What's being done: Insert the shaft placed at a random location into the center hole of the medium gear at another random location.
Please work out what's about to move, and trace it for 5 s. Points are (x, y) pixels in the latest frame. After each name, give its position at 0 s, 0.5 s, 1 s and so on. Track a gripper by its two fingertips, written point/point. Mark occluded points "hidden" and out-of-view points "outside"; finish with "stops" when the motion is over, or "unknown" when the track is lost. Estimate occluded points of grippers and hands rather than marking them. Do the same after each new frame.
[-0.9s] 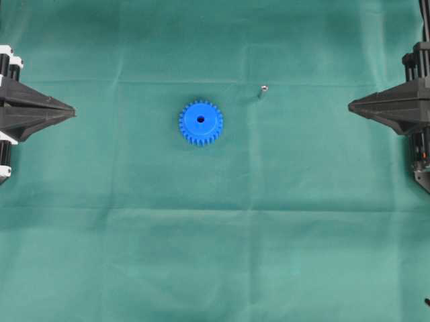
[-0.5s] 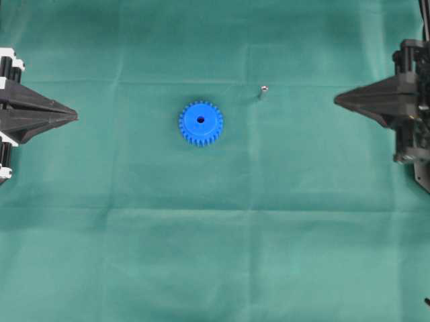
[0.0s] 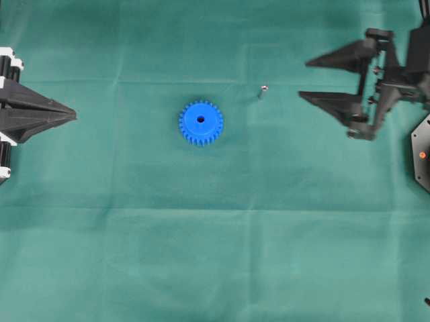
small metal shaft: (263, 92) (263, 92) (263, 92) (262, 90) (262, 86) (261, 83) (260, 72) (260, 72) (256, 90) (242, 104) (209, 111)
robot's right gripper: (292, 97)/(301, 56) (259, 94)/(269, 58) (254, 99)/(264, 66) (256, 99)/(263, 73) (259, 89)/(260, 84) (256, 81)/(258, 76) (256, 68)/(258, 62) (256, 69)/(258, 63) (250, 98)/(251, 91) (237, 103)/(238, 97) (199, 108)/(200, 102)

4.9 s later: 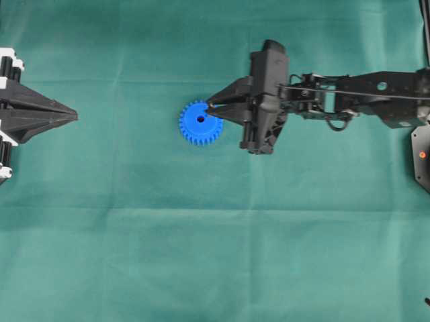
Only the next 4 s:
small metal shaft: (210, 111) (203, 110) (199, 112) (199, 114) (198, 113) (199, 110) (200, 116) stops
robot's right gripper: (202, 109)/(203, 102) (191, 109)/(192, 102) (191, 110)/(192, 104) (191, 114)/(192, 108) (190, 108)/(190, 102) (192, 110)/(192, 104) (192, 114)/(193, 108) (194, 118)/(194, 112) (194, 118)/(195, 112)

